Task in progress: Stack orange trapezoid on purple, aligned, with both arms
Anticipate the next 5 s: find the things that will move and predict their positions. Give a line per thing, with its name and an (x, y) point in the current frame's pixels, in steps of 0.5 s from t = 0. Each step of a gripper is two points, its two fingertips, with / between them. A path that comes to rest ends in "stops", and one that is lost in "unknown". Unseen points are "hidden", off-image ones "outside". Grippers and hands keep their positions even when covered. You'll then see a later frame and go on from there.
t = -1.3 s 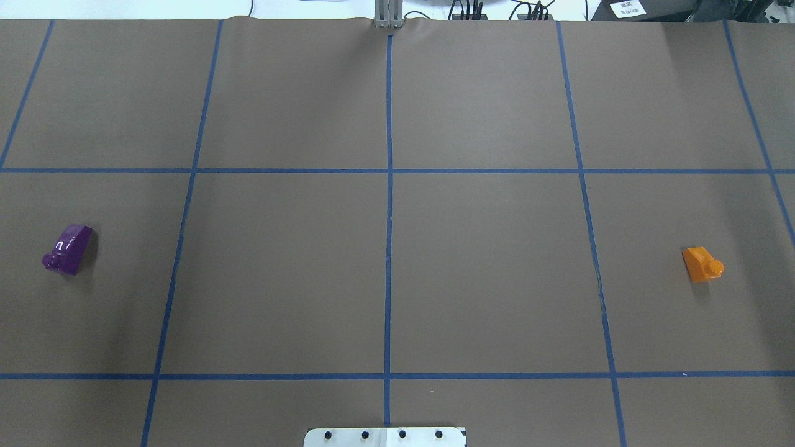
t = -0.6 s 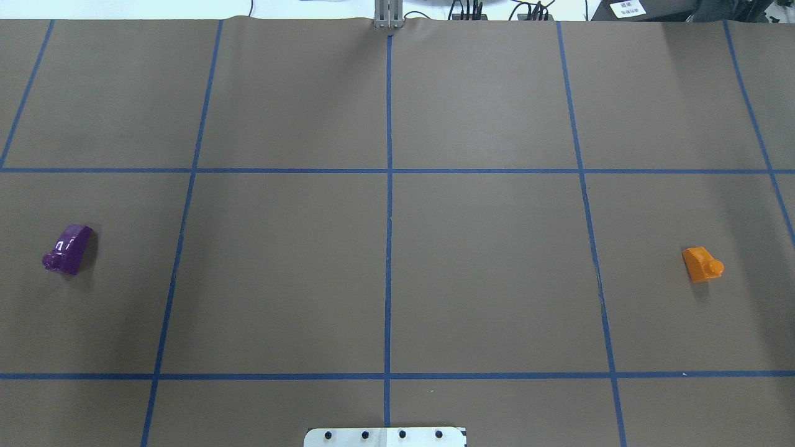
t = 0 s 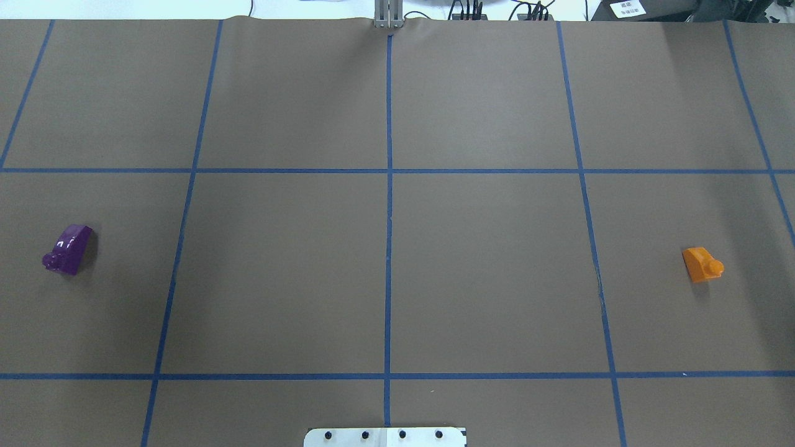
purple trapezoid block: (68, 250) (68, 250) (68, 250) (69, 250) (71, 249) (94, 230) (174, 192) (316, 169) (376, 185) (393, 191) (393, 194)
robot's left gripper: outside outside/(42, 191) (30, 235)/(77, 235) (36, 254)/(82, 255) (50, 260)/(76, 261) (68, 250)/(85, 251) (161, 195)/(178, 197) (310, 175)/(327, 179) (380, 192)/(395, 197) stops

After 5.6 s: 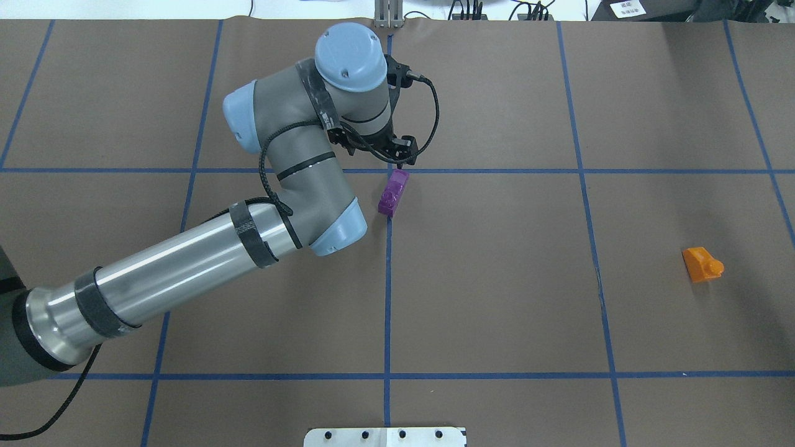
orange trapezoid block: (702, 263) (702, 263) (702, 263) (702, 263) (702, 261) (703, 260) (687, 238) (615, 177) (475, 166) (409, 175) (390, 187)
robot's left gripper: (354, 150)/(398, 162) (315, 110)/(366, 121) (295, 108)/(347, 119) (291, 111)/(344, 122) (287, 114)/(339, 125) (286, 116)/(338, 126) (268, 108)/(320, 119) (161, 87)/(211, 106) (44, 85)/(93, 109) (5, 86)/(54, 110) (2, 86)/(52, 111)
robot's right gripper: outside (750, 196)/outside (706, 244)/(752, 238) (688, 267)/(731, 258) (681, 268)/(720, 260) (696, 273)/(712, 270) (681, 246)/(697, 245) (600, 178)/(618, 178) (468, 169)/(487, 172) (397, 174)/(413, 181) (385, 187)/(400, 194)

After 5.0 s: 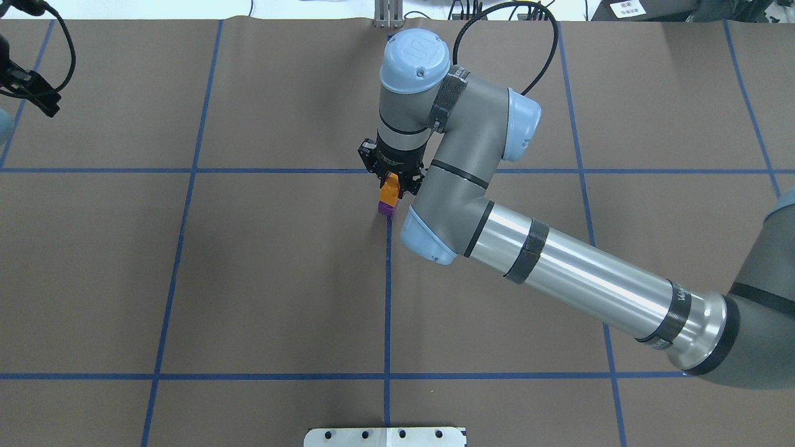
robot's left gripper: (2, 86)/(52, 111) (2, 86)/(52, 112) (1, 88)/(51, 113) outside/(49, 116) outside/(49, 117) outside/(49, 118) outside/(41, 113) outside outside outside outside
robot's right gripper: (385, 187)/(400, 194) (384, 185)/(399, 193) (383, 185)/(398, 192) (383, 191)/(398, 198) (381, 197)/(395, 203) (369, 191)/(395, 203) (362, 154)/(406, 175) (460, 106)/(516, 118) (687, 91)/(742, 88) outside outside

